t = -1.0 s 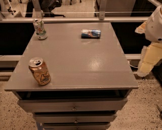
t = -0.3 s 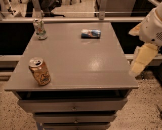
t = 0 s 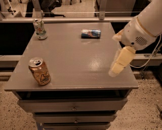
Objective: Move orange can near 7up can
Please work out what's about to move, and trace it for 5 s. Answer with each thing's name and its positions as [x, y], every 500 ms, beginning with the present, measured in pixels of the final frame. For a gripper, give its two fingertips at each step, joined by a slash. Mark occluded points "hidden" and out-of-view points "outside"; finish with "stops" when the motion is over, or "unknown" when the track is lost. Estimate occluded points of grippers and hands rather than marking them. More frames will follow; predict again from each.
orange soda can: [40, 71] [40, 71] [40, 71] [40, 71] [40, 71] [40, 71] [40, 71] [40, 71] [40, 71] [45, 64] [54, 56]
robot gripper: [112, 75]/[113, 38] [91, 74]/[97, 42] [80, 72]/[88, 41] [74, 72]/[83, 42] [57, 74]/[67, 43] [41, 77]/[54, 44] [35, 82]/[47, 47] [30, 83]/[42, 51] [30, 77]/[38, 58] [36, 69]/[45, 53] [45, 58]/[55, 45]

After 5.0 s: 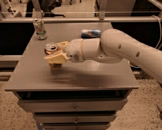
orange soda can: [54, 56] [59, 51] [58, 45] [55, 38] [52, 32] [51, 30] [52, 29] [52, 29] [52, 29] stops
robot gripper: [45, 58]/[55, 45] [50, 52]/[61, 40] [50, 46]/[60, 34] [47, 39]/[56, 29] [44, 32]/[53, 23] [44, 30]/[52, 21] [46, 29]/[53, 20] [46, 29]/[53, 20] [45, 29]/[52, 20] [44, 30]/[51, 21] [45, 31]/[55, 19]

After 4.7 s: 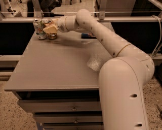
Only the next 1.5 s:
robot gripper: [44, 30]/[51, 21] [46, 31]/[57, 18] [49, 33]/[63, 16] [51, 34]/[66, 14]

